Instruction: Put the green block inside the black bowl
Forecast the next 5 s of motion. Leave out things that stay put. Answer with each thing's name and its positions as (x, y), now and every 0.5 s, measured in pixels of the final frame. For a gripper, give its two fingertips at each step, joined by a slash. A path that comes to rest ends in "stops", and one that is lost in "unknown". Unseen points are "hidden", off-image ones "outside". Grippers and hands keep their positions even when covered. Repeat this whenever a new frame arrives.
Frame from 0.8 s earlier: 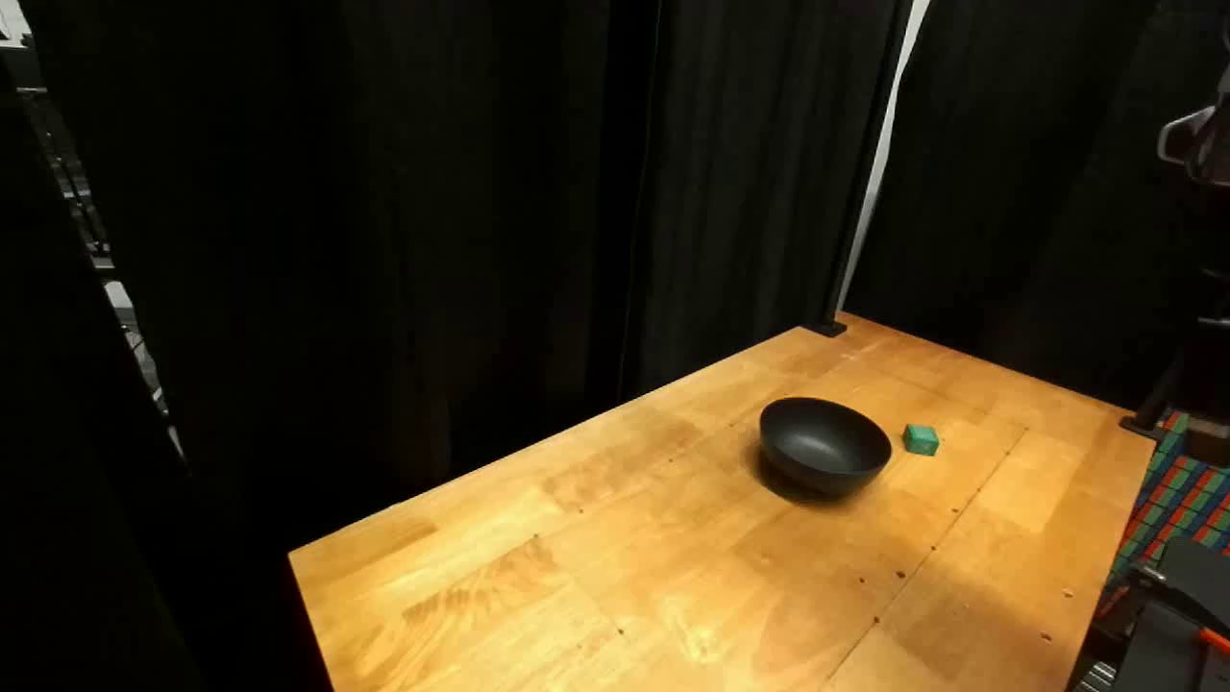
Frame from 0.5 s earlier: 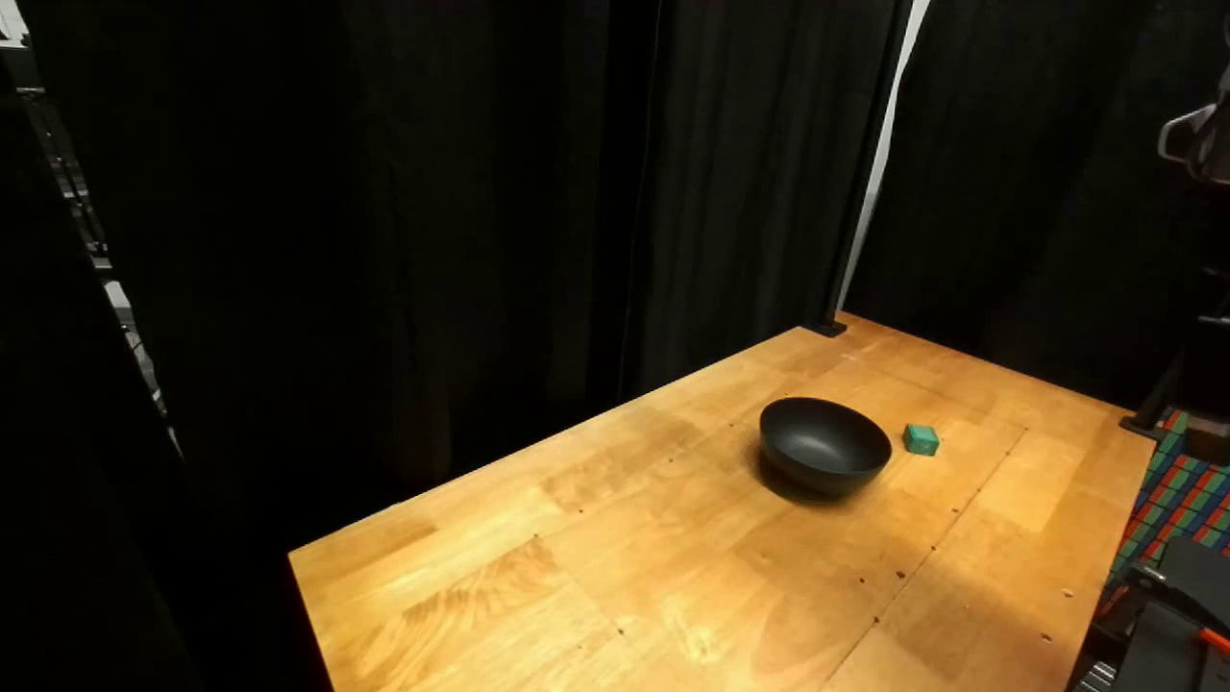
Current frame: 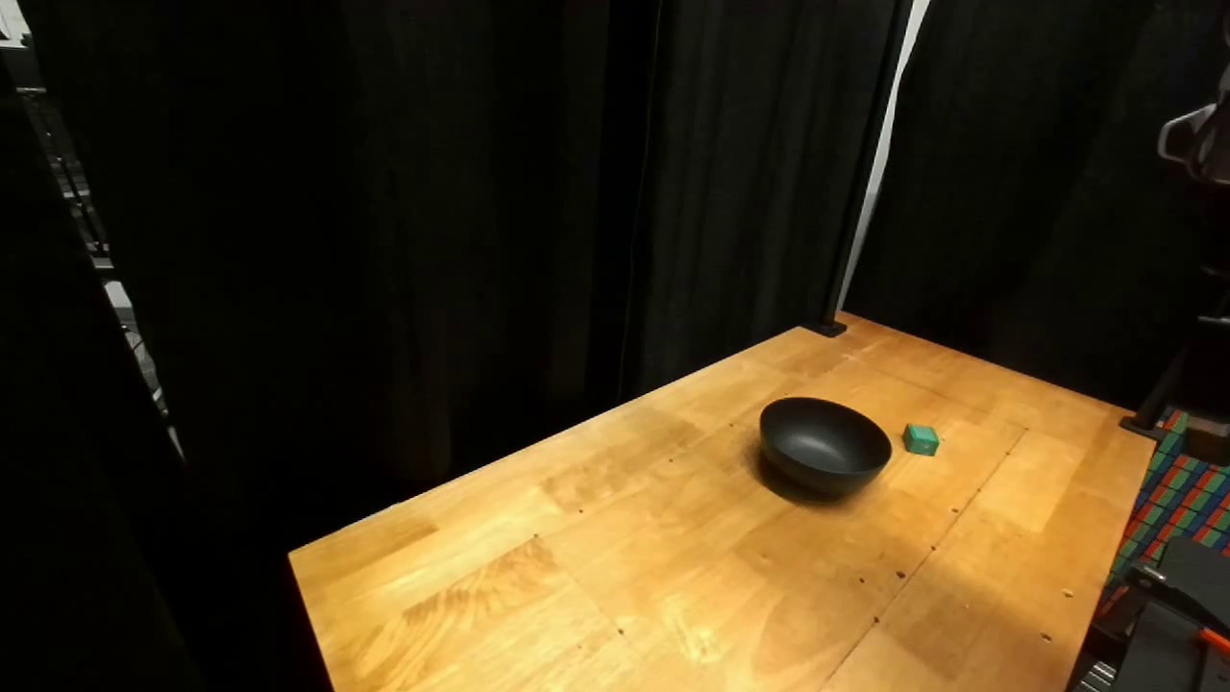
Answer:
green block: (921, 440) (921, 440) (921, 440) (921, 440) (921, 440) (921, 440) (921, 440) (921, 440) (910, 434) (901, 424) (898, 402)
gripper: outside/(1208, 453) outside/(1212, 470) outside/(1228, 507) (1061, 413)/(994, 438) (917, 380)/(844, 376) (947, 404)/(874, 395) (960, 429)/(890, 417) (956, 448)/(889, 435) (934, 449)/(889, 438) (918, 432)/(889, 425) (909, 417)/(875, 409)

